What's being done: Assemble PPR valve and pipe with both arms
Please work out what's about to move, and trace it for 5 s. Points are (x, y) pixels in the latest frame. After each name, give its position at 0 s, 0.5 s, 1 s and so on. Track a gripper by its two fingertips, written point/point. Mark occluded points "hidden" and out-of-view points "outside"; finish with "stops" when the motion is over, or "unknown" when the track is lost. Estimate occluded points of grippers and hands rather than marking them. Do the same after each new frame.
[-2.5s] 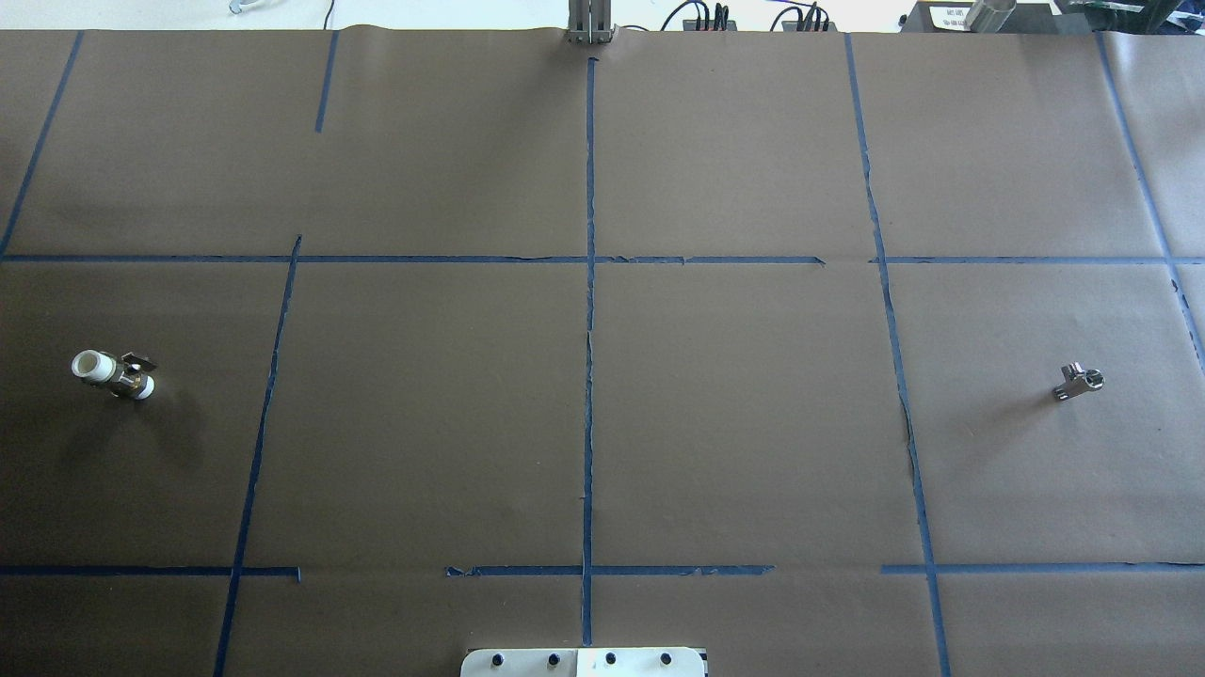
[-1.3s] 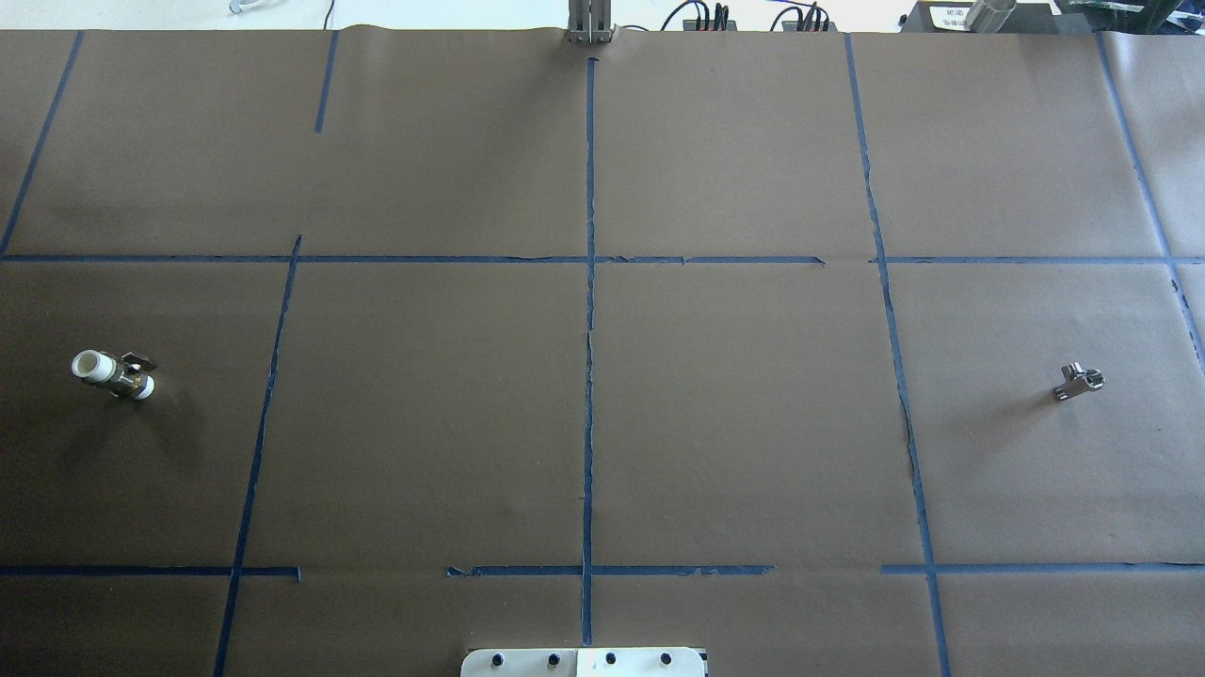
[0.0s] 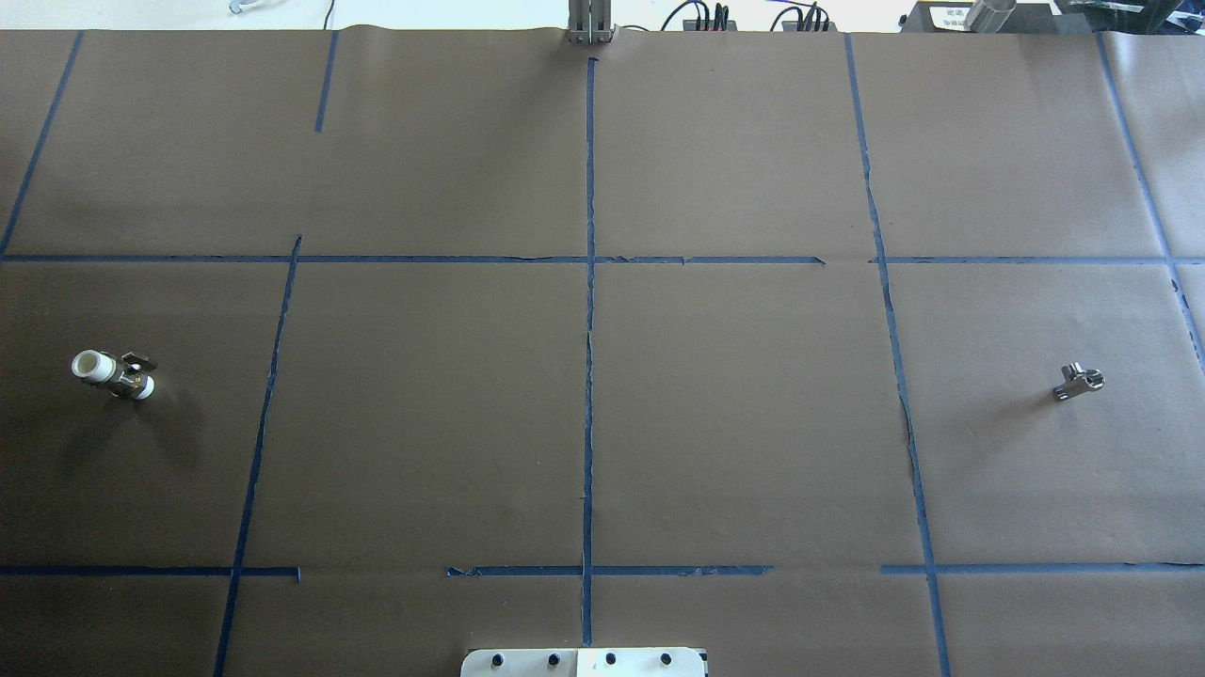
white PPR valve with metal body: (113, 374) (113, 374) (113, 374) (113, 374) (136, 374) (210, 373) (284, 373) (363, 375) (452, 382) (542, 390) (582, 391)
robot's left gripper: outside outside/(39, 353) (33, 350)/(105, 359) (55, 359)/(122, 370) (74, 362)/(124, 370) (94, 363)/(121, 367) (161, 342)/(188, 344) (362, 373)/(389, 371) (505, 397)/(534, 394) (554, 392)/(583, 389) (570, 386)/(598, 383)

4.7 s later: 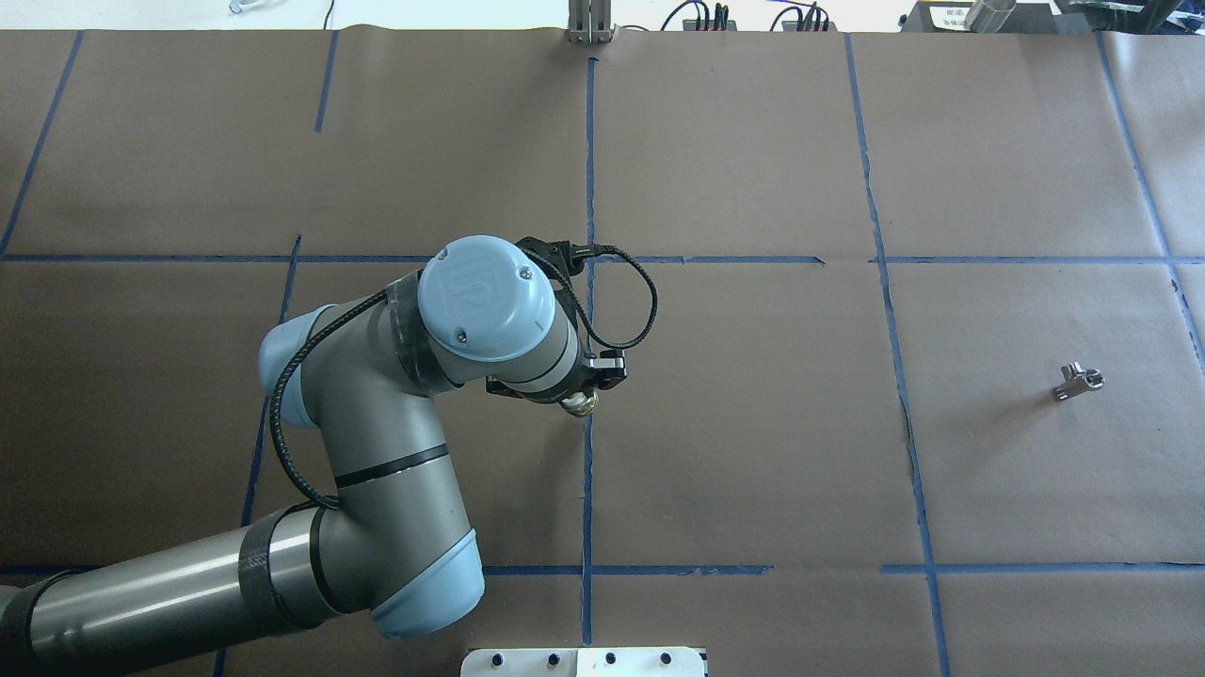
robot's left gripper: (561, 390)/(590, 387) (573, 383)/(602, 381) (572, 383)/(601, 380) (571, 383)/(600, 380) (567, 382)/(610, 378) (559, 379)/(624, 372) (540, 381)/(609, 374) stops
robot's right gripper: outside outside outside outside outside outside (1188, 354)/outside (1087, 355)/(1158, 353) (1057, 381)/(1126, 375) (1057, 391)/(1119, 386) (1070, 391)/(1091, 389)

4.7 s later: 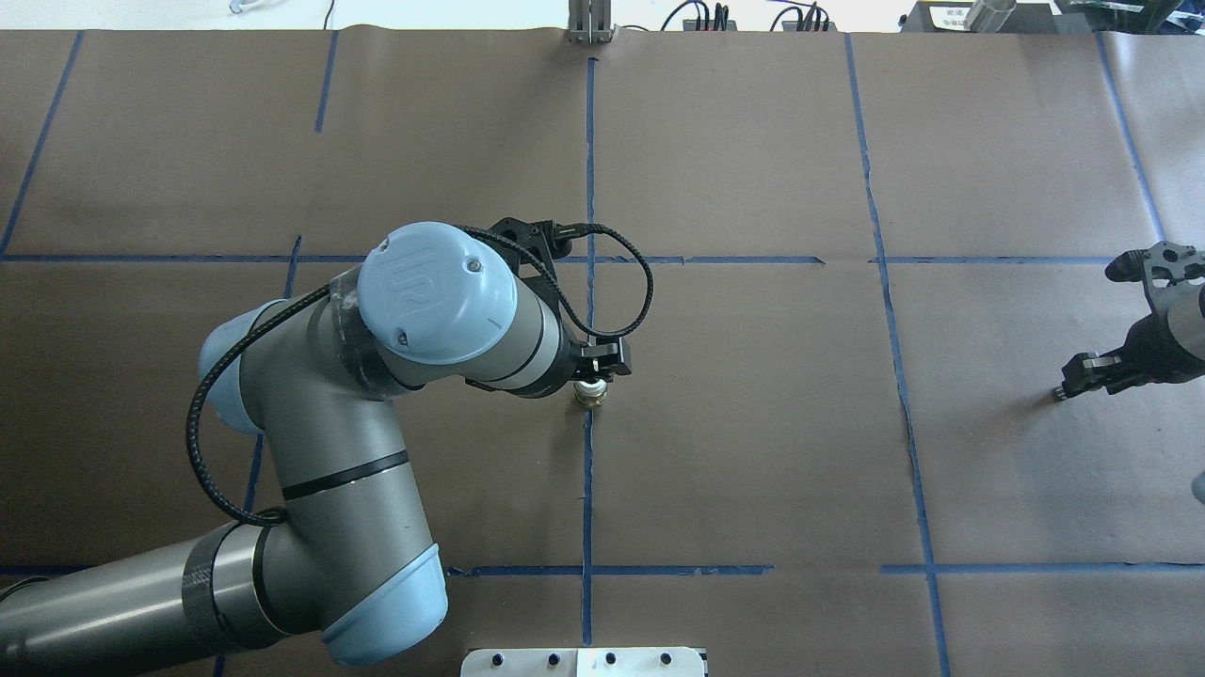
small chrome pipe fitting: (1077, 382) (1068, 374) (952, 328) (775, 331) (641, 339) (607, 361) (594, 369) stops
robot's left gripper: (537, 380)/(607, 372) (536, 379)/(606, 371) (491, 389)/(562, 381) (452, 398)/(523, 390) (442, 400)/(512, 392) (440, 401)/(511, 393) (433, 403)/(504, 396) stops
robot's right gripper: (1064, 392)/(1106, 389) (1060, 384)/(1082, 382) (959, 335)/(981, 337) (755, 335)/(778, 340) (623, 334)/(647, 342) (596, 356)/(620, 364) (595, 366)/(619, 374) (587, 364)/(611, 373) stops

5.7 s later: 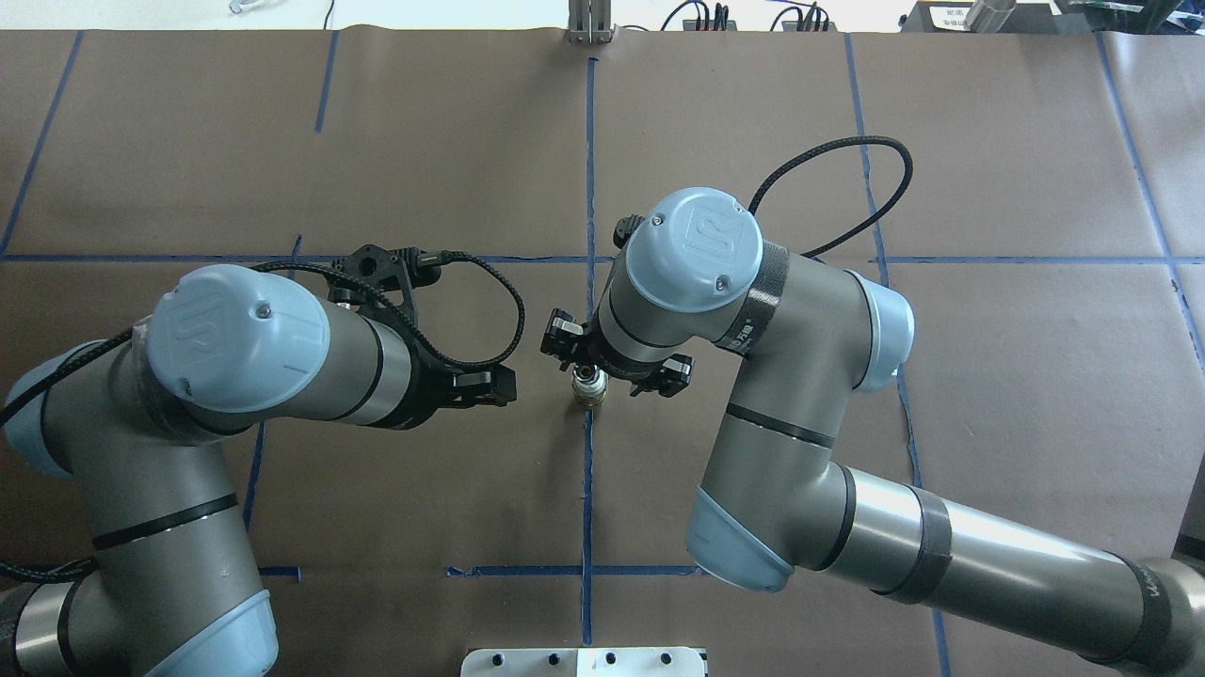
robot's left gripper: (429, 403)/(501, 395) (428, 404)/(500, 396) (390, 408)/(462, 401) (298, 392)/(370, 394) (161, 338)/(231, 352) (11, 278)/(72, 303) outside outside outside outside outside
robot's right gripper: (568, 366)/(629, 388) (565, 354)/(637, 380) (674, 316)/(750, 350) (889, 300)/(968, 319) (1085, 254)/(1162, 254) outside outside outside stops

